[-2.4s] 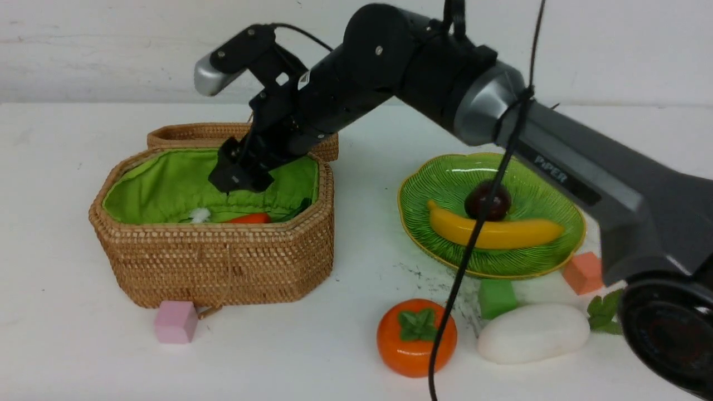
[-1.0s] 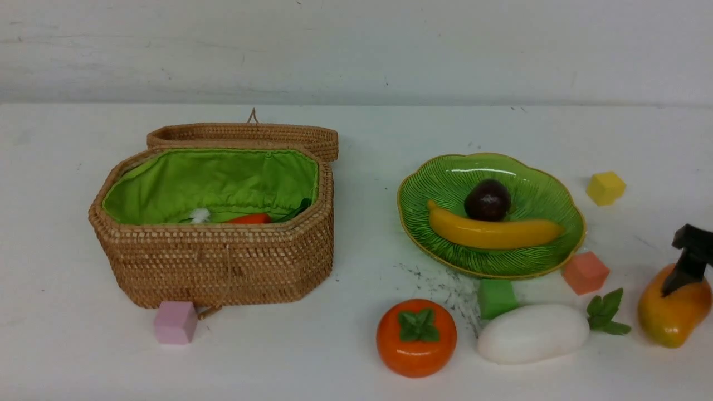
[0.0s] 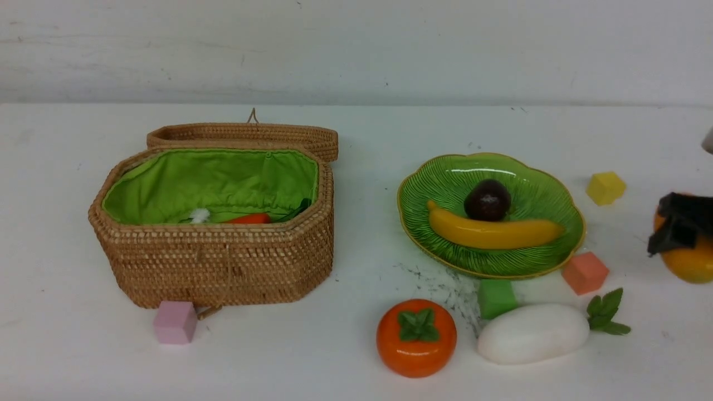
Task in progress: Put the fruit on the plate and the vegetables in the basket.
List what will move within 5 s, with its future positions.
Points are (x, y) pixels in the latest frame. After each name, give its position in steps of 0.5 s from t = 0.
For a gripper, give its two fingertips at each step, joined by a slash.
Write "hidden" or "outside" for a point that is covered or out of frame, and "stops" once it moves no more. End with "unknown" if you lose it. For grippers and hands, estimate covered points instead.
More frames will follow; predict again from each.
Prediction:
orange-yellow mango: (687, 239) (559, 182) (537, 190) (530, 206) (527, 208) (528, 208) (528, 208) (528, 208) hidden (528, 208) (528, 208)
white radish with green leaves: (543, 331) (543, 331) (543, 331) (543, 331) (543, 331) (543, 331) (545, 337) (549, 346) (524, 319) (379, 186) (265, 153)
dark purple plum: (488, 200) (488, 200) (485, 201) (477, 202) stops
robot's right gripper: (652, 250)/(699, 267) (509, 176)/(544, 186) (510, 206)/(542, 218) (503, 221)/(544, 237) (514, 216)/(554, 229) (571, 289)/(596, 260) (566, 323)/(555, 275) (550, 373)/(537, 329) (557, 356)/(543, 311) (370, 187)/(384, 145) (216, 146)/(242, 117)

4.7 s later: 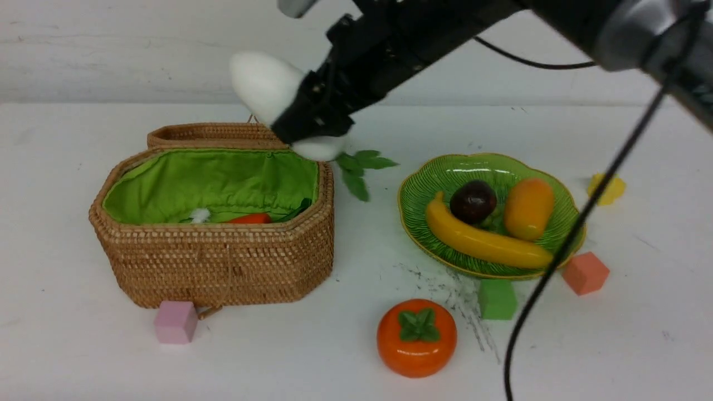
orange-yellow mango: (528, 208) (528, 208) (528, 208) hidden hidden hidden hidden (527, 206) (523, 200) (519, 195) (518, 194)
white radish with green leaves: (295, 111) (245, 181) (219, 206) stops
orange persimmon: (417, 338) (417, 338) (417, 338) (416, 337) (414, 337) (426, 320) (508, 232) (554, 187) (548, 207) (542, 227) (540, 231)
yellow banana: (483, 239) (483, 239) (483, 239) (483, 239) (483, 239) (483, 239) (483, 239) (481, 240) (475, 241) (469, 243) (468, 243)
dark purple plum: (474, 202) (474, 202) (474, 202) (474, 202) (474, 202) (474, 202) (474, 202) (471, 200) (463, 197) (456, 194) (455, 194)
robot's right gripper: (277, 131)/(299, 100) (202, 166)/(228, 133) (202, 145)/(232, 103) (402, 163)/(428, 127) (416, 296)/(460, 296) (403, 338)/(439, 339) (473, 174)/(503, 184) (553, 198)/(580, 215) (542, 215)/(570, 228) (565, 153)/(603, 168) (711, 121)/outside

